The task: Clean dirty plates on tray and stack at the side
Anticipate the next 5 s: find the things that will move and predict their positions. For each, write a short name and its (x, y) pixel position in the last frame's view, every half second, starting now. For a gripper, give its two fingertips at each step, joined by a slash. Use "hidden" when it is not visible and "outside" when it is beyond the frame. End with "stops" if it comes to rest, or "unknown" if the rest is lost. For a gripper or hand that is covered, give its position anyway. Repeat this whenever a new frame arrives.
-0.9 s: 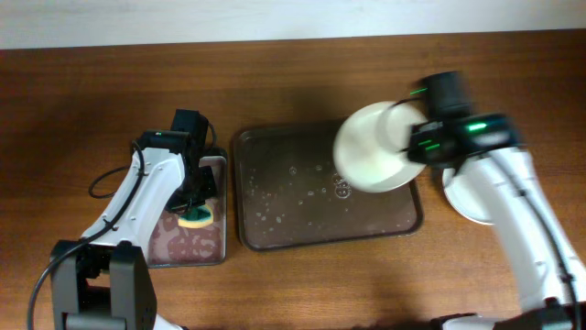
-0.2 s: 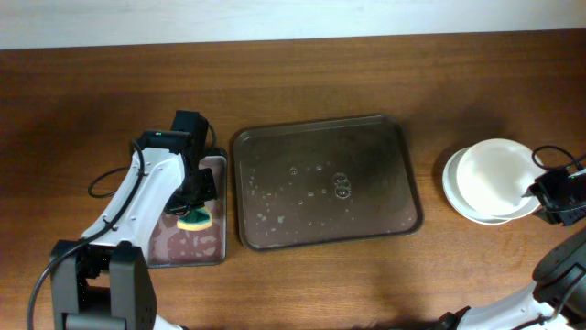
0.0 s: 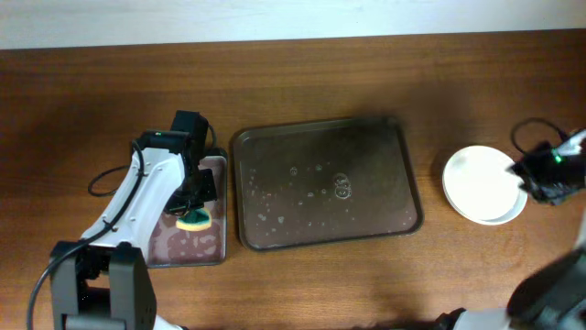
green and yellow sponge: (194, 213) (190, 186) (193, 214) stops
robot's left gripper: (193, 205)/(193, 205) (185, 186)/(185, 186) (169, 219)/(205, 214) (134, 195)/(192, 186) (134, 197)/(192, 187) (134, 197)/(192, 188) (134, 197)/(192, 188) (134, 197)/(192, 188) (93, 197)/(156, 180) (132, 206)/(183, 200) (145, 208)/(193, 202)
robot's right gripper: (503, 167)/(516, 181) (433, 158)/(456, 160) (408, 172)/(434, 169) (385, 188)/(432, 167) (400, 215)/(451, 180) (392, 213)/(440, 195) (381, 212)/(426, 195) stops

